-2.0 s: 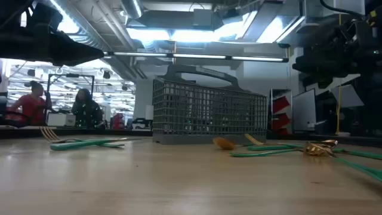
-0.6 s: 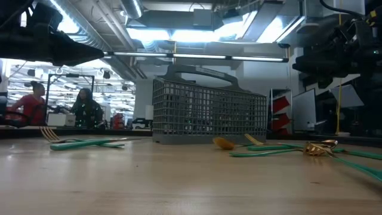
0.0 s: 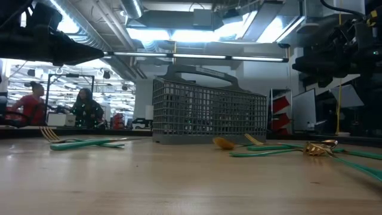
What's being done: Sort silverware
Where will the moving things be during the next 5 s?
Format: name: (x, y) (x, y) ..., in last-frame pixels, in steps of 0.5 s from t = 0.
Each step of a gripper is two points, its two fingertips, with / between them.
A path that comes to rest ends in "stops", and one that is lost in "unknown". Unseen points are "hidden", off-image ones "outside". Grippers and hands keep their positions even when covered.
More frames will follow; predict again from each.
gold knife with green handle: (95, 143) (95, 143) (95, 143) (95, 143) (95, 143) (95, 143) (97, 142) (104, 141) (104, 125) (117, 92) (153, 40)
gray cutlery basket: (209, 108) (209, 108) (209, 108) (209, 108) (209, 108) (209, 108) (211, 108) (223, 107) stops
robot's left gripper: (105, 56)/(103, 55) (105, 56)/(103, 55) (101, 25)/(100, 20) (113, 41)/(112, 33) (127, 93)/(129, 89) (114, 123)/(117, 121) (108, 143)/(110, 144) (107, 147)/(108, 147) (111, 132)/(112, 132) (119, 95)/(120, 94) (165, 30)/(166, 29)
robot's right gripper: (297, 62)/(294, 67) (296, 59)/(294, 64) (295, 53)/(294, 59) stops

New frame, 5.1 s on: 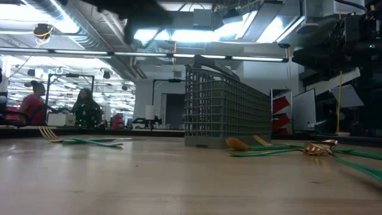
gold knife with green handle: (160, 29) (183, 35) (206, 40) (215, 45) (215, 51) (217, 59) (223, 69) (228, 79) (228, 82) stops
robot's left gripper: (175, 21)/(176, 19) (210, 15)/(210, 14) (217, 37)/(218, 36) (217, 48)/(219, 47) (216, 59)/(218, 58) (216, 59)/(217, 59) (215, 59)/(219, 57) (212, 62)/(216, 63) (210, 59)/(215, 60) (198, 38)/(201, 36) (165, 64)/(168, 62)
robot's right gripper: (295, 53)/(293, 58) (295, 60)/(294, 65) (295, 63)/(294, 67) (295, 49)/(294, 54) (289, 51)/(287, 56) (285, 59)/(284, 64) (286, 59)/(284, 64) (286, 59)/(284, 64) (289, 68)/(287, 74) (294, 77)/(293, 84) (290, 104)/(290, 112)

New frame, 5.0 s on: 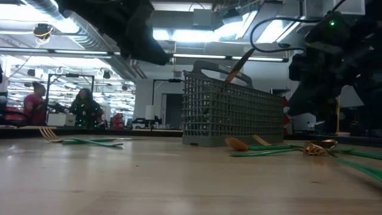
gold fork with green handle: (285, 145) (285, 145) (285, 145) (292, 143) (294, 133) (294, 110) (275, 66) (257, 54) (243, 66) (248, 82) (254, 110)
robot's left gripper: (165, 64)/(168, 62) (161, 71)/(164, 69) (158, 74)/(161, 73) (158, 74)/(161, 73) (158, 74)/(161, 73) (158, 74)/(161, 72) (158, 74)/(161, 72) (158, 74)/(161, 72) (159, 73)/(161, 72) (157, 75)/(160, 74) (114, 105)/(119, 103)
robot's right gripper: (290, 104)/(290, 112) (292, 129)/(293, 132) (295, 148)/(296, 149) (296, 149)/(297, 149) (292, 132)/(292, 132) (293, 108)/(293, 108) (271, 57)/(271, 57) (252, 43)/(252, 43) (242, 68)/(243, 68) (248, 83)/(249, 83) (248, 84)/(250, 84)

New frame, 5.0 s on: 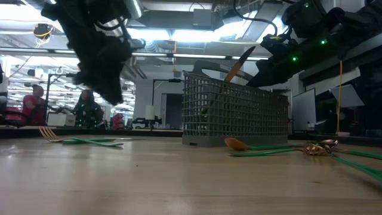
gold fork with green handle: (81, 140) (81, 140) (81, 140) (81, 140) (80, 140) (61, 140) (67, 139) (95, 131) (140, 101) (176, 50) (195, 24)
robot's left gripper: (114, 105)/(119, 103) (67, 114)/(79, 112) (65, 119)/(80, 117) (60, 134)/(76, 133) (59, 141)/(74, 140) (64, 141)/(67, 141) (75, 139)/(75, 139) (108, 130)/(109, 130) (158, 95)/(158, 95) (186, 36)/(186, 36) (190, 7)/(190, 7)
robot's right gripper: (248, 84)/(250, 84) (247, 84)/(250, 83) (247, 84)/(250, 83) (247, 83)/(250, 83) (247, 83)/(250, 83) (247, 84)/(250, 83) (247, 83)/(250, 82) (248, 77)/(251, 77) (253, 68)/(255, 68) (266, 46)/(269, 47) (268, 40)/(271, 42)

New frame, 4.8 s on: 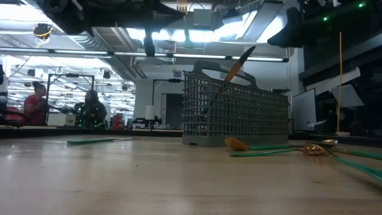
gold fork with green handle: (186, 21) (214, 28) (239, 36) (250, 49) (251, 55) (253, 74) (253, 91) stops
robot's left gripper: (186, 15)/(186, 15) (209, 6)/(209, 6) (242, 23)/(242, 23) (252, 40)/(252, 40) (253, 50)/(253, 50) (255, 51)/(257, 50) (253, 48)/(257, 45) (230, 40)/(232, 37) (141, 72)/(145, 70) (106, 107)/(111, 107) (105, 127)/(110, 127)
robot's right gripper: (269, 39)/(272, 41) (269, 40)/(271, 41) (269, 40)/(271, 41) (268, 42)/(270, 44) (261, 56)/(263, 57) (258, 63)/(260, 63) (258, 63)/(260, 63) (258, 64)/(261, 64) (259, 64)/(261, 65) (266, 49)/(267, 51) (286, 4)/(283, 10)

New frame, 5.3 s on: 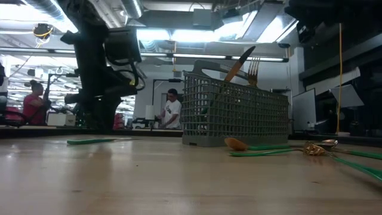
robot's left gripper: (104, 132)/(109, 133) (106, 141)/(111, 142) (105, 144)/(106, 144) (110, 135)/(111, 135) (115, 132)/(116, 132) (115, 134)/(120, 134) (110, 143)/(114, 143) (96, 143)/(98, 144) (87, 144)/(88, 145) (99, 136)/(100, 136) (102, 135)/(104, 135)
robot's right gripper: outside/(287, 5) outside/(287, 5) outside/(287, 5) (292, 3)/(287, 10) (292, 5)/(287, 11) stops

